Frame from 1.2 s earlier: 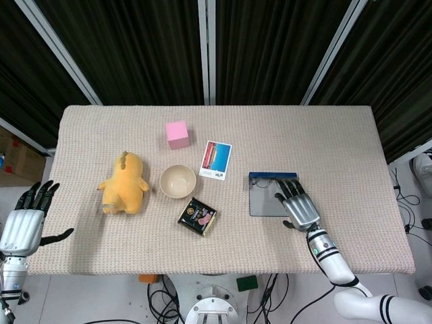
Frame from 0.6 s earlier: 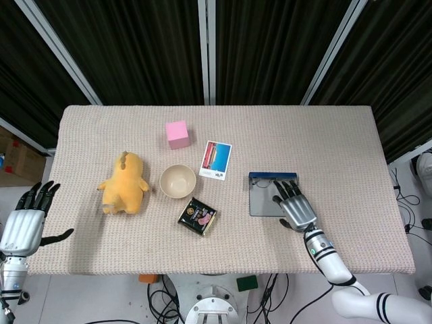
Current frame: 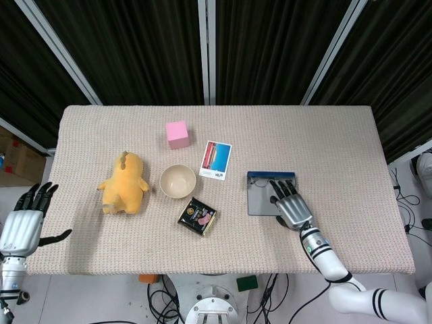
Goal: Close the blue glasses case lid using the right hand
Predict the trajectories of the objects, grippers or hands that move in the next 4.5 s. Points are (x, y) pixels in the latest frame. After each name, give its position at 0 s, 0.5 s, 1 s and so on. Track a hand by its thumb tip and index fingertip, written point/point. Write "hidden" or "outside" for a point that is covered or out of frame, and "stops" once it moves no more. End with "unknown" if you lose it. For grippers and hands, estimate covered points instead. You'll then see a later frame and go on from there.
blue glasses case: (271, 193) (268, 186) (267, 178) (267, 182) (267, 179) (273, 190) (281, 200) (281, 187) (280, 179) (281, 178)
left robot hand: (72, 230)/(58, 185) (70, 229)/(57, 184) (66, 231)/(55, 185) (64, 229)/(57, 184) (63, 231)/(56, 186) (63, 229)/(55, 184) (62, 231)/(55, 185) stops
right robot hand: (277, 217)/(271, 199) (274, 208)/(271, 196) (274, 195)/(270, 181) (272, 201)/(268, 186) (271, 195)/(269, 184) (279, 206)/(279, 194) (288, 210)/(289, 200) (287, 193)/(288, 183) (290, 184)/(288, 163) (295, 181)/(288, 147)

